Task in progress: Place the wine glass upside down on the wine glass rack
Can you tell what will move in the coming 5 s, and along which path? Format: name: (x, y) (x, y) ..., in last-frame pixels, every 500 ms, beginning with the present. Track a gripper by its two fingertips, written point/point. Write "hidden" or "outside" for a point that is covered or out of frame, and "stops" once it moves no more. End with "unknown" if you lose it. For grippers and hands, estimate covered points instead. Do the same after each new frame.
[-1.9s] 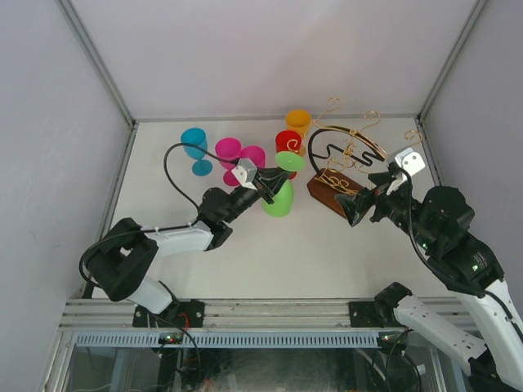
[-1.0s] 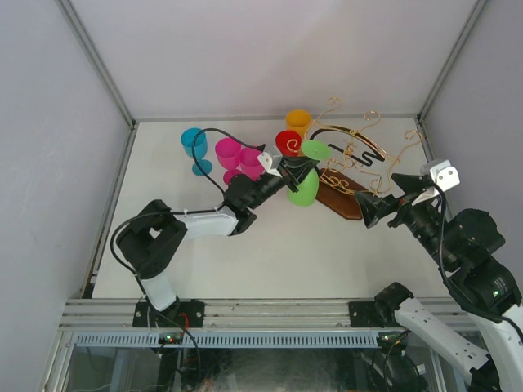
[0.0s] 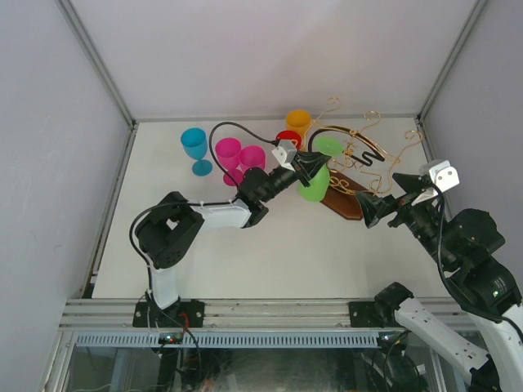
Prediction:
green wine glass: (317, 171) (317, 172) (317, 173) (321, 176) (326, 179) (330, 184) (335, 189) (338, 194) (338, 197) (333, 197) (338, 192)
robot's left gripper: (330, 155)/(330, 155) (328, 153)/(328, 153) (328, 157)/(328, 157) (331, 162)/(331, 162) (339, 163)/(339, 163) (342, 166)/(342, 166) (350, 175)/(350, 175) (356, 183)/(356, 183) (351, 186)/(351, 186) (344, 182)/(344, 182) (339, 180)/(346, 187)

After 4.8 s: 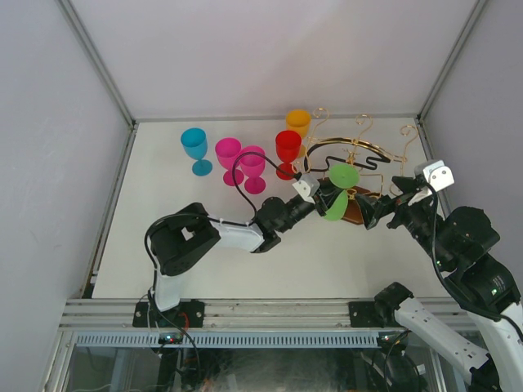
robot's left gripper: (341, 180)/(345, 185) (318, 182)/(333, 196) (284, 203)/(303, 214) (241, 217)/(269, 226) (218, 209)/(248, 213) (223, 210)/(252, 215) (227, 194)/(256, 198) (236, 173)/(264, 177) (239, 163)/(266, 166) (241, 159)/(263, 161) (241, 170)/(262, 172)
robot's right gripper: (357, 192)/(392, 176) (357, 194)/(392, 178) (356, 200)/(390, 183) (352, 210)/(384, 193) (349, 211)/(381, 197) (355, 204)/(388, 197) (361, 193)/(390, 191) (363, 196)/(393, 192) (361, 200)/(391, 193) (360, 202)/(390, 195) (358, 206)/(388, 195)

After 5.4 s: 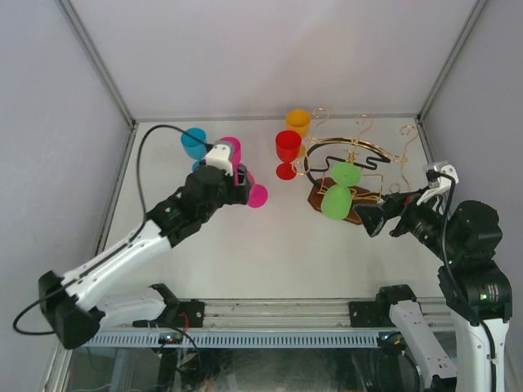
pink wine glass: (243, 185) (224, 184) (222, 185) (225, 186) (226, 187) (237, 190) (256, 195) (257, 208) (258, 221) (262, 230) (264, 233)
robot's left gripper: (228, 179)/(250, 183) (202, 181)/(223, 188) (197, 181)/(216, 192) (200, 181)/(217, 193) (201, 182)/(219, 195) (203, 184)/(223, 199) (193, 193)/(214, 210) (203, 205)/(220, 224) (240, 206)/(252, 224) (271, 211)/(277, 219) (277, 210)/(281, 217)
robot's right gripper: (355, 204)/(383, 195) (332, 199)/(351, 190) (281, 188)/(296, 185) (261, 185)/(270, 184) (260, 186)/(264, 186) (266, 187)/(267, 187) (293, 185)/(294, 184) (289, 187)/(290, 187) (276, 198)/(277, 197) (284, 206)/(284, 205) (289, 208)/(289, 207)

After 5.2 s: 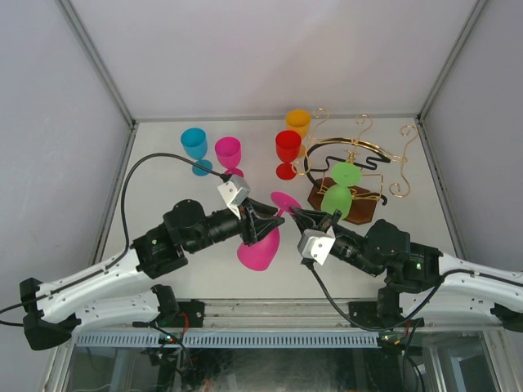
pink wine glass: (265, 235) (259, 231) (254, 228) (249, 222) (258, 210) (268, 197) (276, 184) (280, 177) (284, 173) (288, 175) (294, 180)
robot's left gripper: (278, 210)/(283, 218) (280, 216)/(280, 216) (271, 215)/(271, 215) (262, 202)/(262, 202) (258, 189)/(258, 189) (271, 178)/(271, 178) (285, 169)/(285, 169) (289, 163)/(289, 163) (293, 159)/(293, 159) (299, 163)/(299, 163) (306, 172)/(306, 172)
robot's right gripper: (289, 210)/(289, 209) (287, 211)/(287, 210) (287, 219)/(293, 205) (303, 217)/(317, 193) (322, 200)/(337, 183) (329, 208)/(345, 191) (337, 214)/(354, 196) (337, 216)/(354, 199) stops

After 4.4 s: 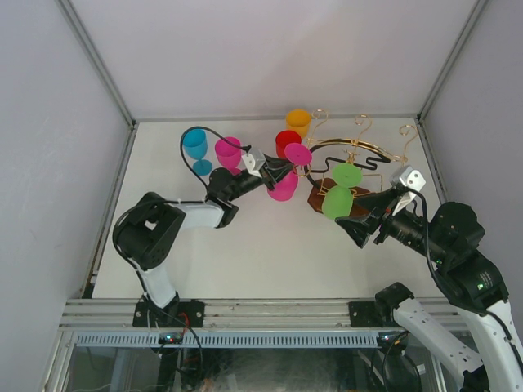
pink wine glass: (288, 174) (293, 180) (298, 186) (298, 193) (296, 195) (297, 192) stops
robot's left gripper: (298, 162)/(298, 162) (306, 171)/(306, 171) (310, 176)/(310, 176) (308, 187)/(308, 187) (304, 185)/(304, 185) (298, 175)/(303, 182) (265, 183)/(280, 194) (225, 195)/(249, 199) (196, 196)/(227, 197) (190, 200)/(221, 200) (185, 189)/(216, 187)
robot's right gripper: (336, 216)/(353, 199) (336, 217)/(353, 200) (336, 218)/(353, 201) (336, 218)/(353, 201) (336, 218)/(353, 201) (337, 218)/(354, 201) (339, 216)/(356, 199) (341, 219)/(360, 202) (344, 217)/(372, 202) (341, 217)/(372, 208) (347, 211)/(378, 204)

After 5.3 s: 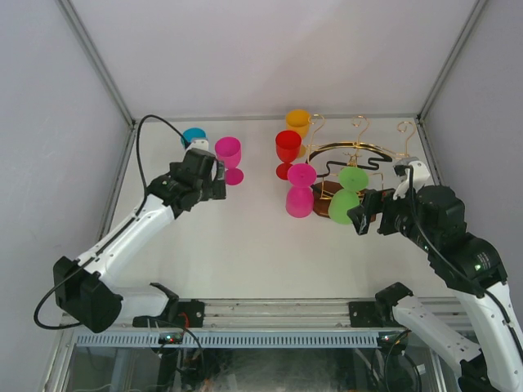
green wine glass: (347, 196) (347, 196) (347, 196) (347, 196) (347, 196) (347, 196) (347, 196) (347, 196) (347, 196) (347, 196) (334, 190)
pink wine glass: (300, 191) (300, 191) (300, 191) (300, 191) (300, 191) (300, 191) (300, 191) (300, 191) (300, 191) (300, 191) (293, 177)
pink wine glass: (230, 159) (230, 159) (230, 159) (229, 161) (227, 167) (225, 173) (225, 186) (226, 203) (223, 209) stops
robot's left gripper: (188, 190)/(218, 189) (203, 170)/(231, 170) (209, 161)/(237, 163) (214, 152)/(240, 154) (216, 150)/(240, 151) (213, 158)/(235, 159) (209, 181)/(232, 183) (212, 196)/(235, 201) (210, 201)/(233, 207) stops
robot's right gripper: (350, 210)/(382, 203) (351, 211)/(384, 204) (349, 213)/(381, 205) (349, 215)/(380, 206) (350, 216)/(382, 207) (355, 213)/(387, 202) (345, 194)/(376, 179) (349, 158)/(377, 147) (344, 152)/(369, 140) (345, 151)/(367, 138) (348, 146)/(358, 141)

